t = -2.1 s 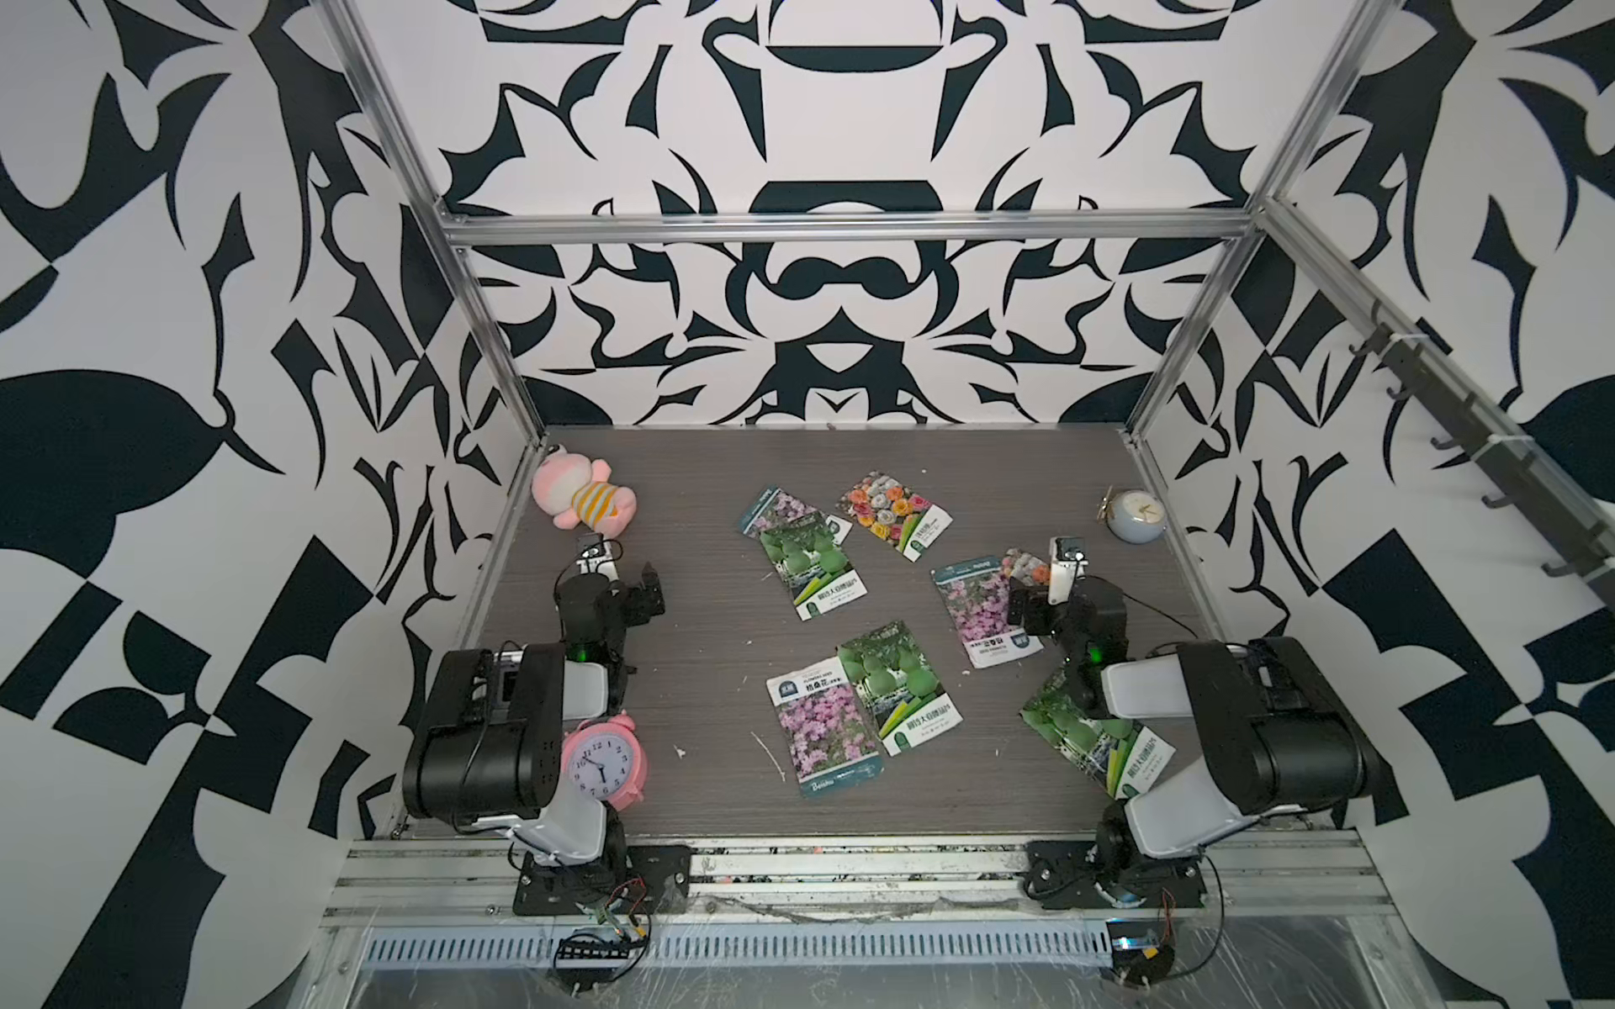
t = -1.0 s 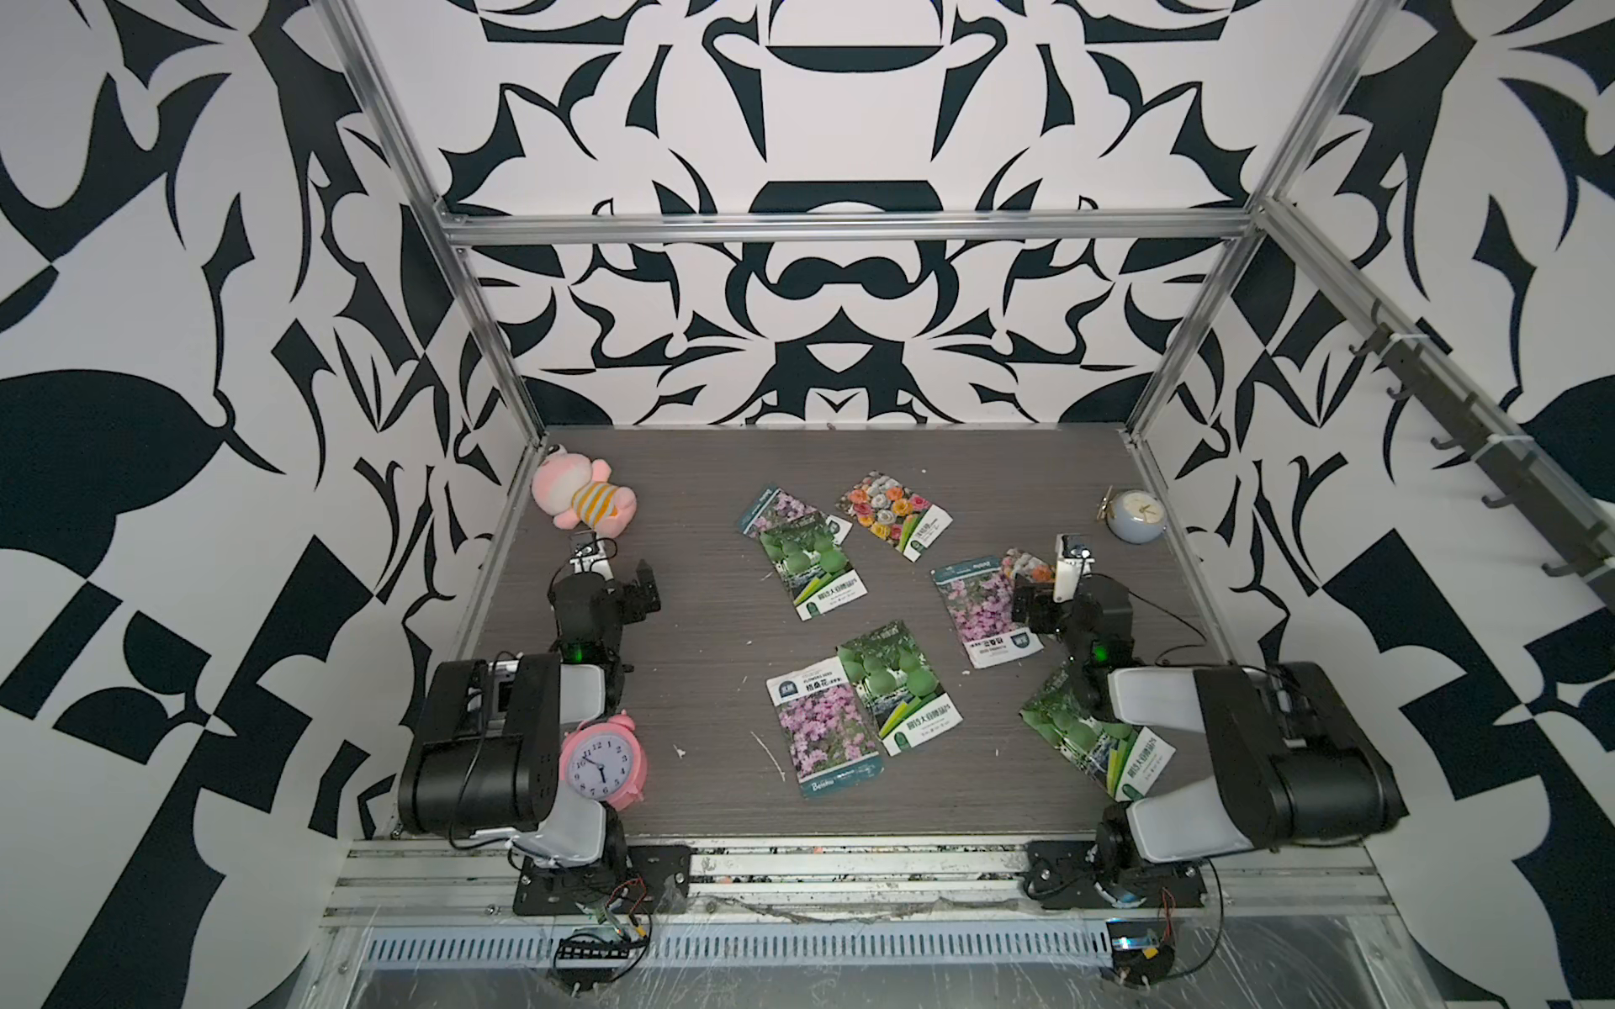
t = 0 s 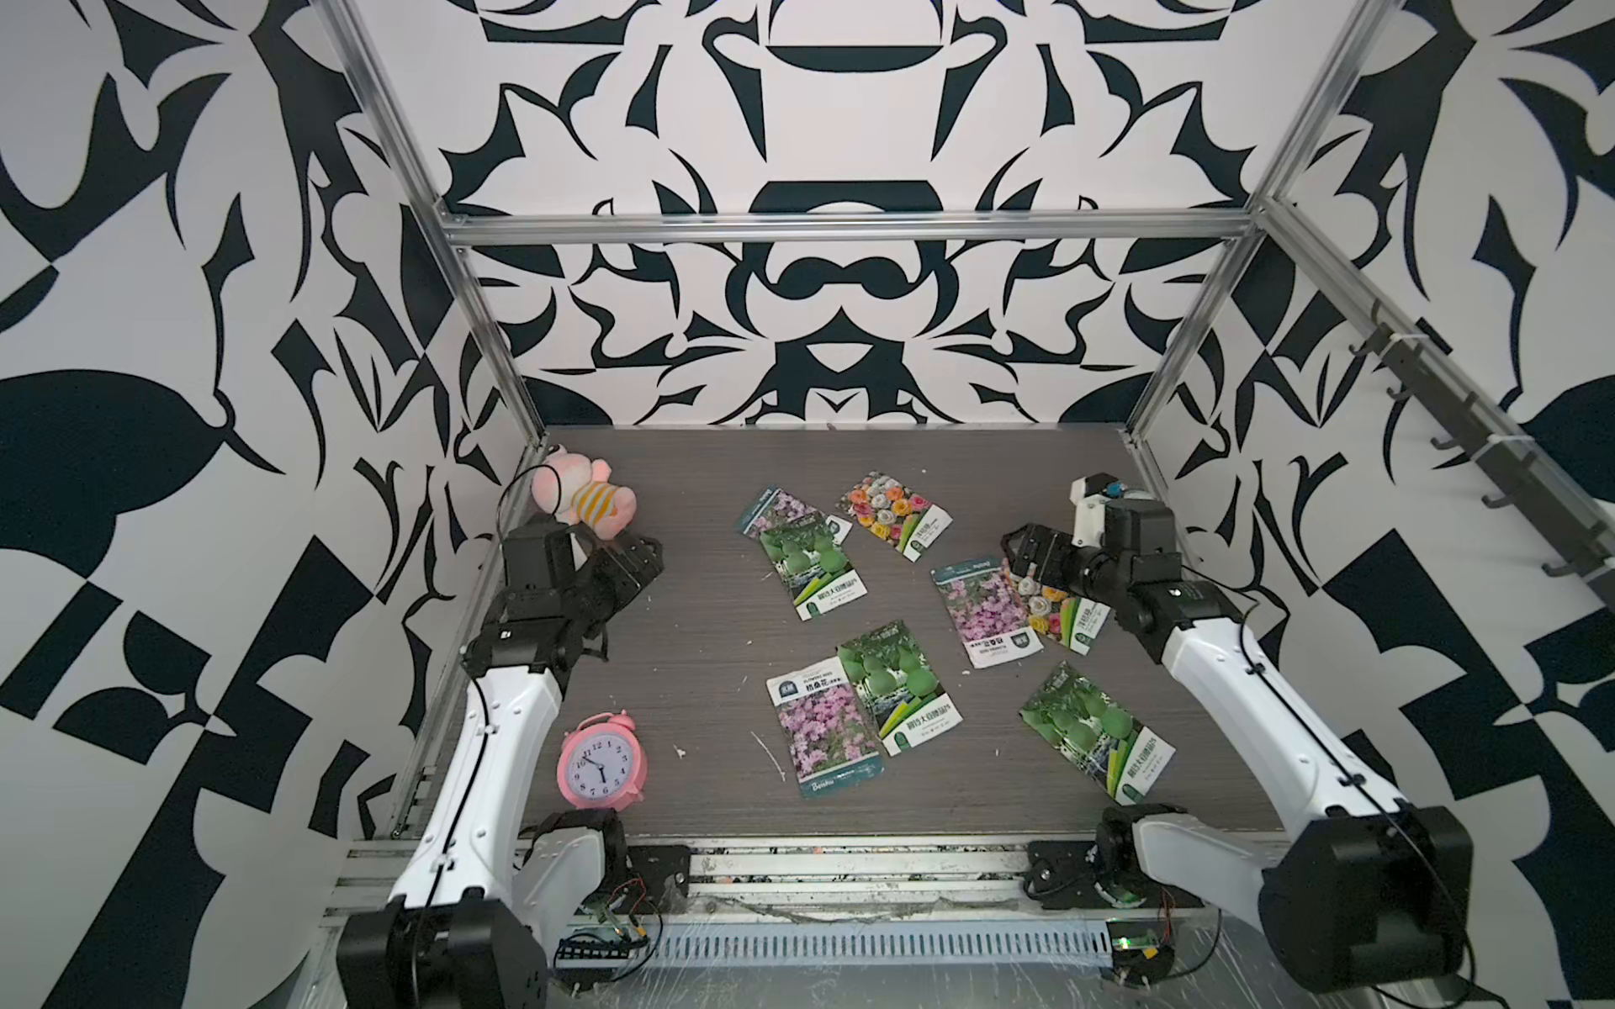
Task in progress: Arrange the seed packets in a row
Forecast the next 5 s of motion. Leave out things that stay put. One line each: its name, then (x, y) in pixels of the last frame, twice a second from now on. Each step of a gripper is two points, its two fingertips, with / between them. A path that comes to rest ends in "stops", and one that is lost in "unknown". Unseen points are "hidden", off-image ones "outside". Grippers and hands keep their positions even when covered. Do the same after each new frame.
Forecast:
pink flower seed packet: (825, 724) (825, 724) (825, 724) (825, 724) (822, 723) (812, 699) (788, 614) (769, 598) (711, 601) (645, 606) (641, 608)
left gripper: (646, 537)/(661, 552) (709, 607)/(710, 630) (771, 677)/(758, 708) (790, 689)/(773, 713) (789, 692)/(778, 708) (782, 672)/(778, 682) (760, 582)/(758, 592) (734, 560)/(738, 574) (650, 527)/(680, 552) (607, 545)/(639, 573) (626, 547)/(654, 573)
right gripper: (1007, 535)/(1004, 557) (929, 594)/(927, 621) (851, 653)/(851, 685) (838, 663)/(838, 696) (837, 664)/(837, 696) (831, 653)/(830, 678) (813, 600)/(815, 610) (790, 589)/(790, 599) (724, 595)/(727, 605) (677, 597)/(683, 611) (744, 565)/(755, 588)

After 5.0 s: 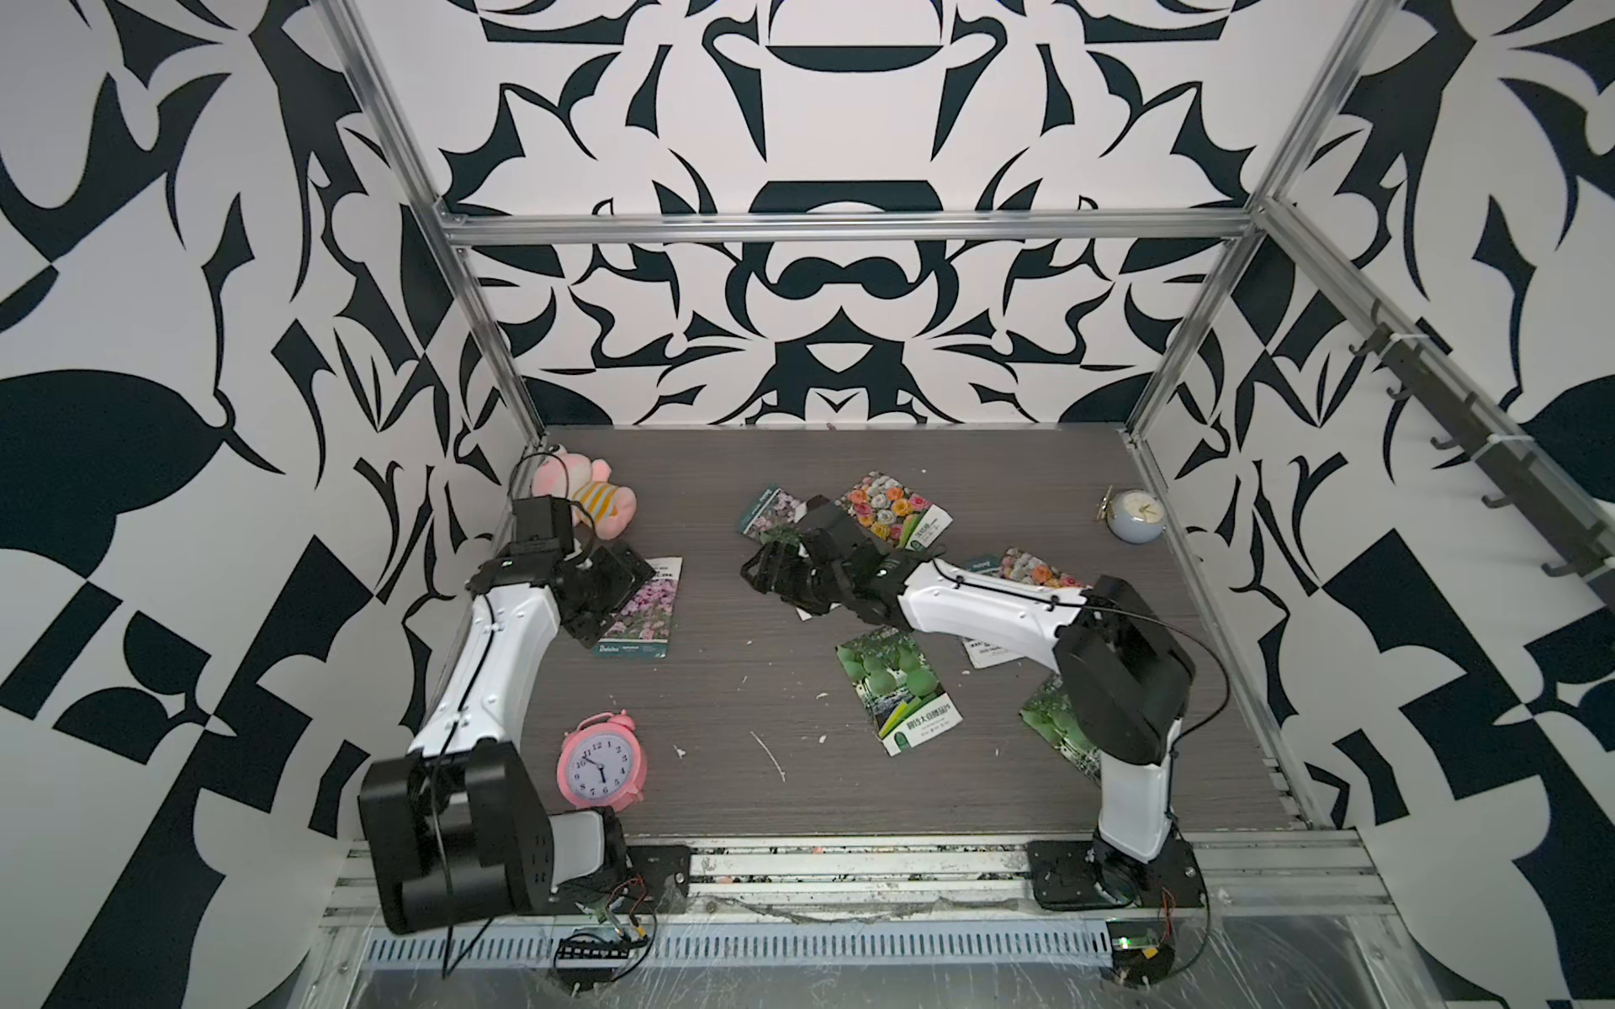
pink flower seed packet: (641, 608) (641, 608) (638, 607) (626, 605) (613, 600) (606, 598) (570, 600) (548, 605) (544, 605) hidden hidden
left gripper: (626, 547)/(654, 573) (688, 556)/(702, 590) (684, 580)/(681, 618) (673, 579)/(667, 617) (654, 575)/(649, 610) (656, 547)/(651, 585) (608, 552)/(606, 590) (583, 552)/(583, 590) (587, 519)/(595, 555) (637, 502)/(635, 539) (714, 510)/(689, 550)
right gripper: (744, 565)/(755, 588) (825, 574)/(826, 601) (845, 561)/(842, 587) (853, 566)/(851, 594) (855, 573)/(853, 600) (855, 573)/(853, 600) (855, 573)/(853, 600) (853, 570)/(850, 598) (859, 563)/(856, 590) (853, 535)/(848, 562) (835, 497)/(828, 522)

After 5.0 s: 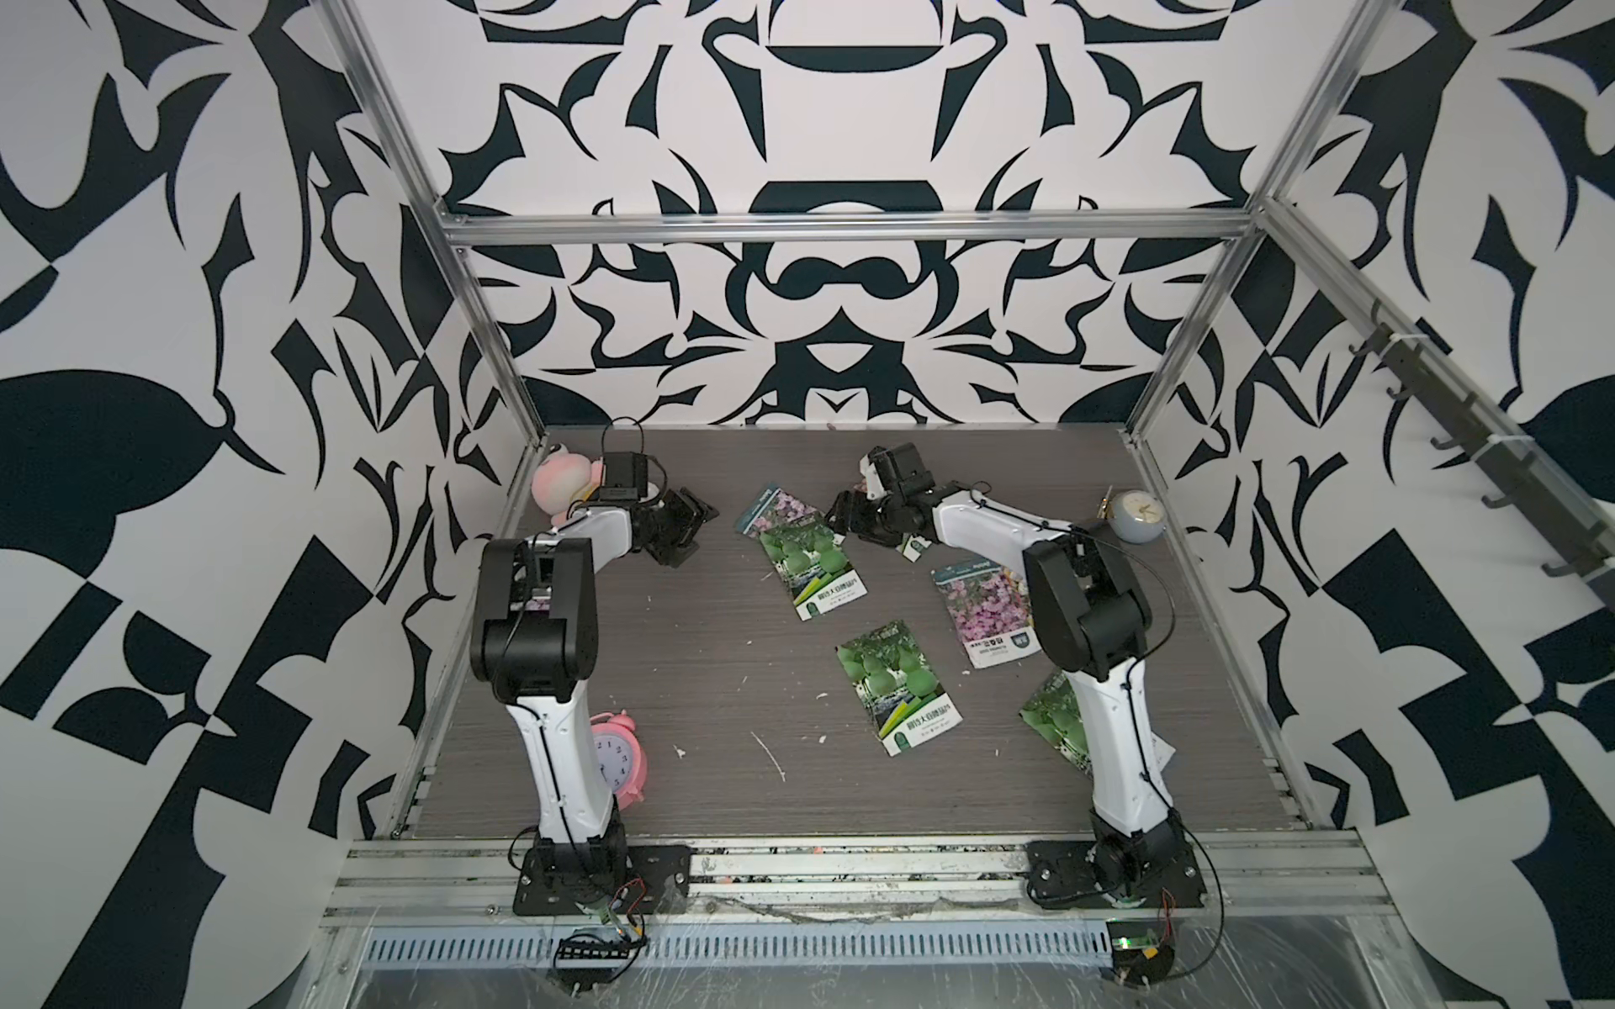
pink flower seed packet: (792, 525) (792, 525) (795, 525) (795, 530) (810, 519) (858, 465) (847, 464) (840, 459) (792, 507) (714, 582) (683, 600)
left gripper: (714, 510)/(689, 550) (744, 497)/(724, 525) (750, 499)/(729, 525) (750, 502)/(729, 525) (745, 482)/(734, 506) (736, 423)/(759, 454) (818, 462)/(814, 496) (822, 444)/(813, 471) (782, 481)/(778, 492) (717, 533)/(714, 545) (686, 553)/(682, 566)
right gripper: (835, 497)/(828, 522) (840, 497)/(833, 520) (843, 502)/(838, 520) (840, 510)/(835, 522) (854, 503)/(852, 512) (897, 451)/(899, 461) (891, 458)/(894, 469) (894, 459)/(900, 479) (909, 484)/(916, 516) (928, 520)/(933, 548) (932, 527)/(937, 555)

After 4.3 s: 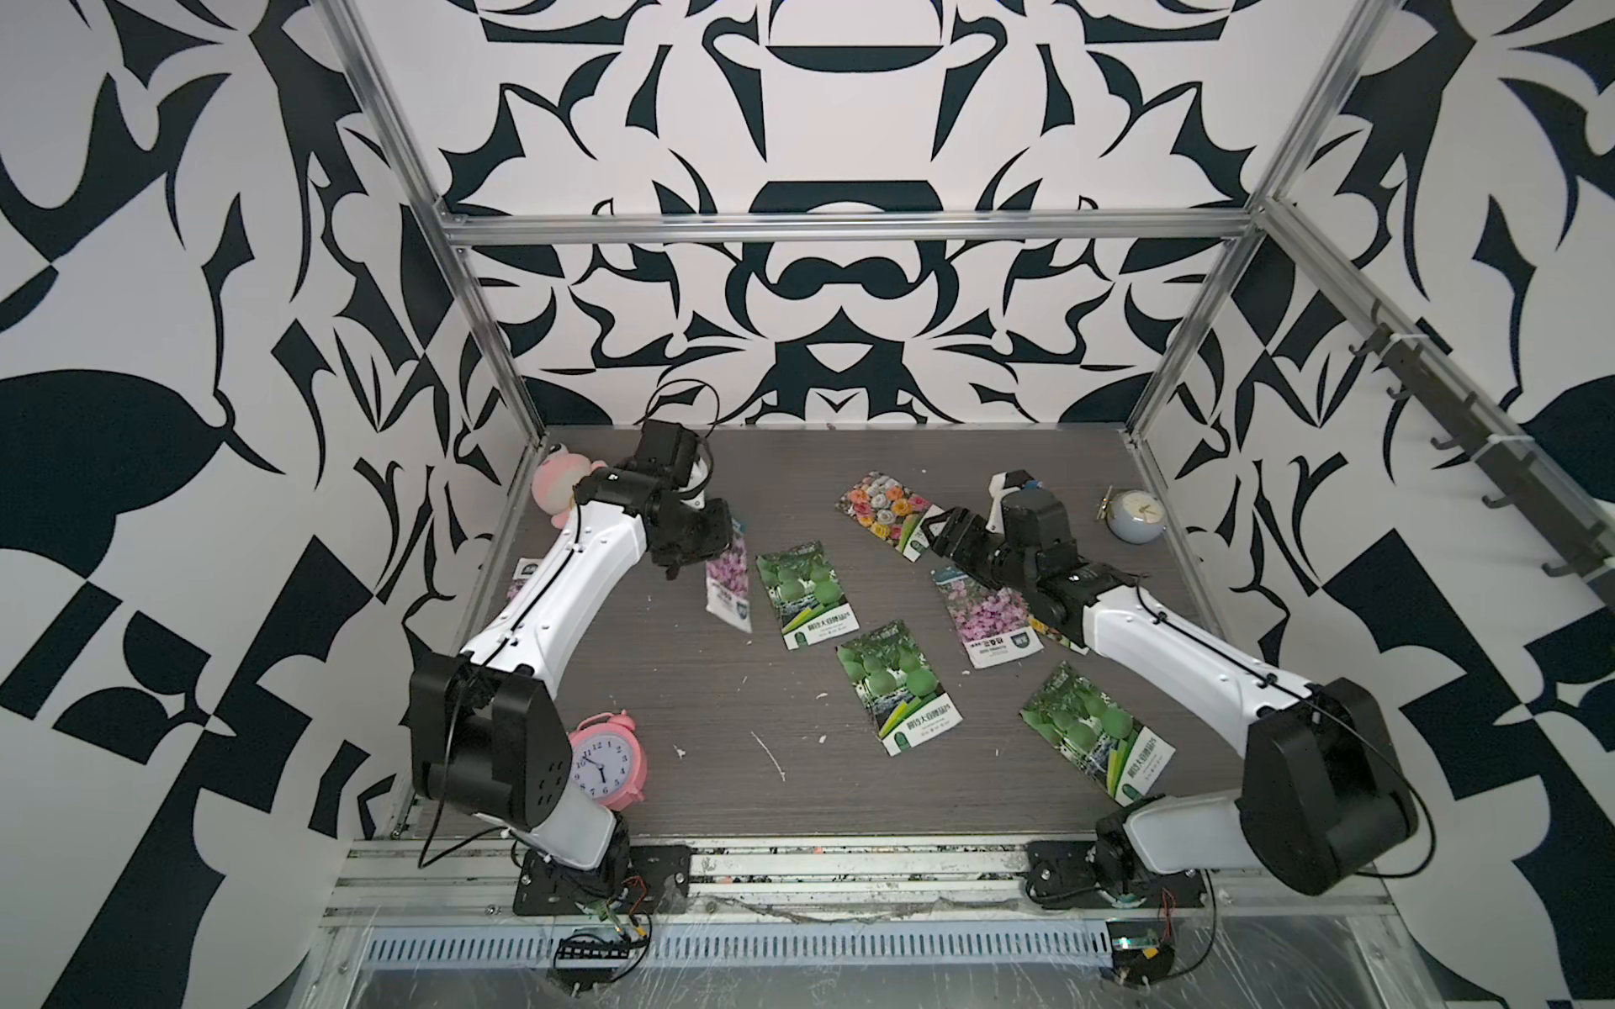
pink flower seed packet: (727, 575) (696, 593) (665, 610) (633, 628) (644, 612) (686, 631) (690, 649) (695, 654) (700, 651) stops
left gripper: (729, 525)/(727, 537) (698, 545)/(695, 557) (667, 565)/(663, 578) (636, 585)/(631, 598) (639, 565)/(636, 578) (669, 600)/(664, 613) (670, 554)/(683, 579) (674, 562)/(683, 592) (680, 607)/(668, 637) (683, 638)/(656, 669) (722, 605)/(710, 633)
right gripper: (926, 517)/(931, 545) (930, 524)/(935, 552) (935, 531)/(940, 560) (939, 537)/(944, 568) (937, 539)/(942, 569) (876, 560)/(878, 588) (773, 628)/(779, 654) (730, 645)/(737, 669) (727, 627)/(734, 649) (723, 605)/(731, 626) (808, 558)/(810, 584)

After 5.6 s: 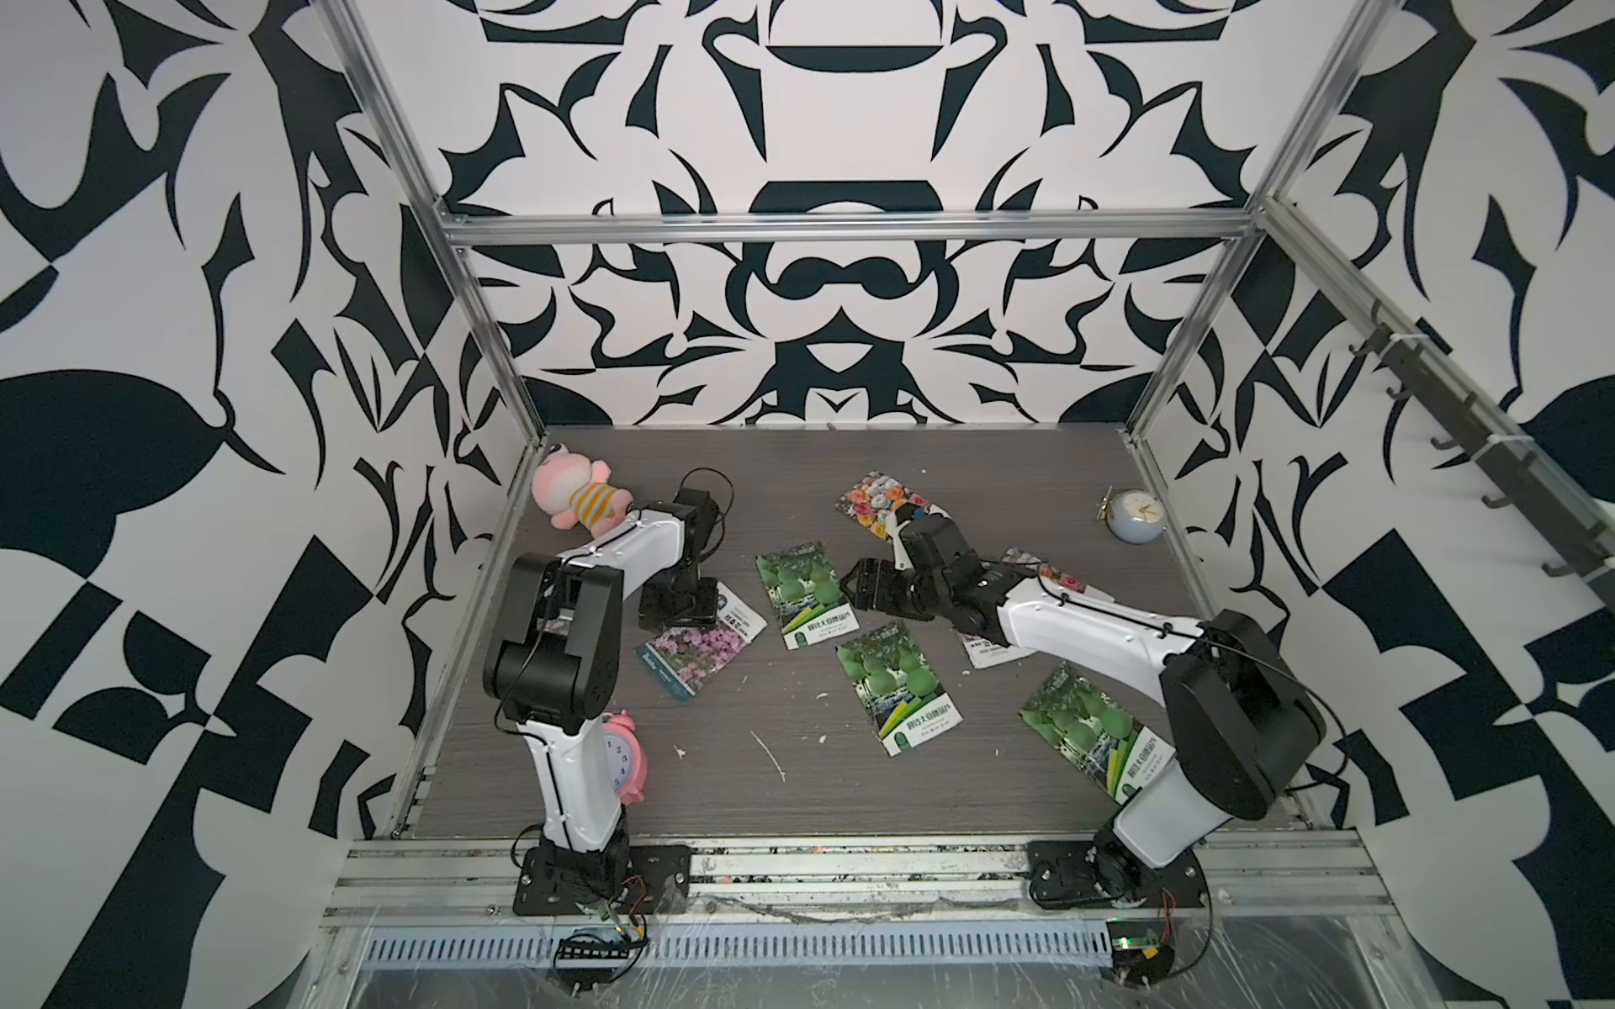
pink flower seed packet: (702, 641) (666, 625) (637, 608) (621, 608) (616, 608) (614, 608) (613, 608) (613, 608) (613, 608) hidden hidden
left gripper: (714, 598)/(707, 628) (674, 579)/(667, 609) (644, 563)/(639, 594) (626, 565)/(621, 595) (626, 565)/(621, 595) (635, 545)/(646, 576) (643, 525)/(671, 557) (661, 532)/(694, 557) (679, 527)/(712, 552) (760, 516)/(786, 544) (830, 507)/(848, 538)
right gripper: (848, 570)/(848, 598) (851, 564)/(852, 592) (857, 557)/(859, 588) (860, 557)/(863, 588) (860, 557)/(863, 588) (937, 566)/(938, 595) (1014, 575)/(1012, 603) (1042, 618)/(1060, 648) (1032, 628)/(1052, 653) (1028, 631)/(1044, 649) (1021, 625)/(1033, 637)

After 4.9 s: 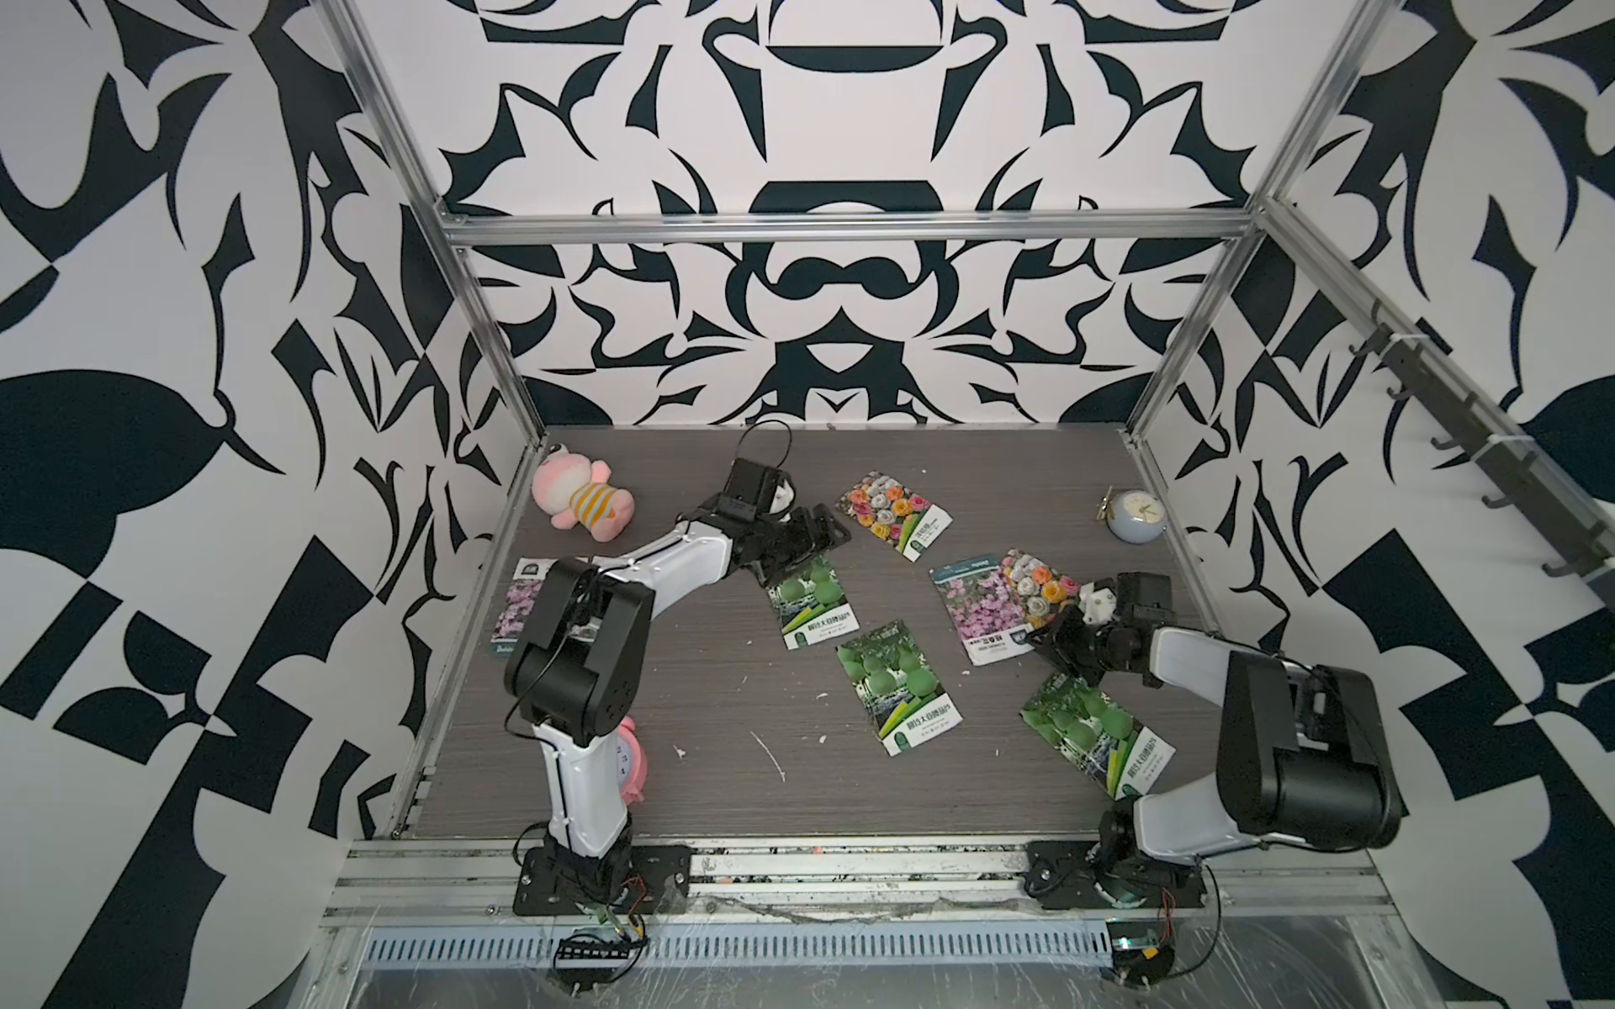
pink flower seed packet: (984, 608) (965, 581) (929, 546) (879, 522) (866, 527) (842, 549) (826, 555) (784, 564) (723, 576) (707, 573) (704, 590)
left gripper: (825, 507)/(845, 537) (847, 507)/(861, 539) (835, 493)/(846, 525) (803, 475)/(813, 505) (819, 496)/(805, 525) (823, 534)/(804, 553) (812, 529)/(801, 542) (773, 538)/(766, 549) (715, 555)/(709, 570) (697, 555)/(691, 570) (697, 575)/(694, 593)
right gripper: (1025, 633)/(1037, 646) (1009, 592)/(1017, 603) (971, 543)/(976, 553) (922, 507)/(927, 517) (896, 508)/(901, 518) (867, 519)/(873, 529) (862, 514)/(871, 526) (875, 526)/(883, 543) (899, 548)/(905, 573) (891, 552)/(898, 580) (883, 555)/(893, 583)

